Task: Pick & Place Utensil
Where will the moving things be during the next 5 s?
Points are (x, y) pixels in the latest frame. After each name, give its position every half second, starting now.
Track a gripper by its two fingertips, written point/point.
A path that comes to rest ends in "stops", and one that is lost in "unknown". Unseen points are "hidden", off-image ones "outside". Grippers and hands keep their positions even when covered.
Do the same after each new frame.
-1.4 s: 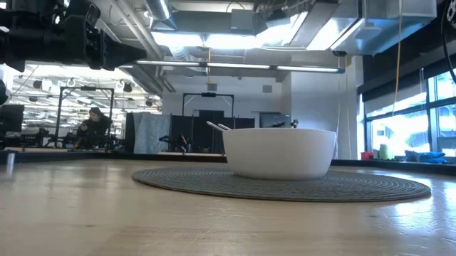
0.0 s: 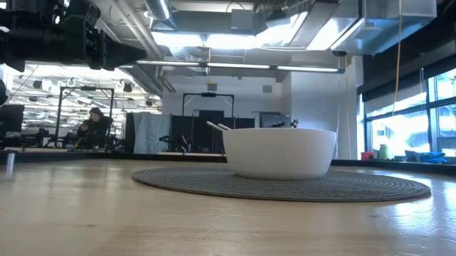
pink translucent cup: hidden hidden hidden (453, 75) (372, 72) (349, 94) (342, 117) (337, 121) (332, 124) stops
white bowl: (279, 154) (279, 154) (279, 154) (279, 154) (279, 154) (279, 154) (278, 154) (274, 153) (269, 153) stops
round gray placemat: (281, 183) (281, 183) (281, 183) (281, 183) (281, 183) (281, 183) (280, 184) (274, 184) (268, 185) stops
robot's left gripper: (147, 53)/(147, 53) (147, 56)/(147, 56) (147, 56)/(147, 56) (147, 56)/(147, 56) (147, 56)/(147, 56) (147, 57)/(147, 57) (147, 57)/(147, 57) (147, 57)/(147, 57) (147, 57)/(147, 57) (147, 57)/(147, 57) (146, 66)/(146, 66)
robot's right gripper: outside outside outside (444, 54)/(442, 54) (353, 46)/(352, 46) (329, 82)/(329, 82) (331, 98)/(330, 98) (324, 112)/(324, 112) (324, 103)/(323, 105) (315, 65)/(312, 71) outside

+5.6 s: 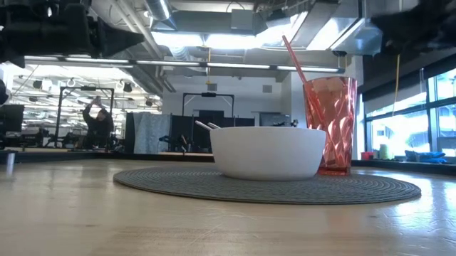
robot's left gripper: (144, 38)/(144, 38) (145, 49)/(145, 49) (144, 45)/(144, 45) (144, 45)/(144, 45) (123, 33)/(123, 33) (119, 46)/(119, 46) stops
robot's right gripper: (370, 21)/(370, 21) (362, 53)/(362, 54) (354, 75)/(354, 75) (357, 69)/(357, 69) (361, 69)/(361, 69) (366, 64)/(365, 64) (363, 67)/(363, 67) stops

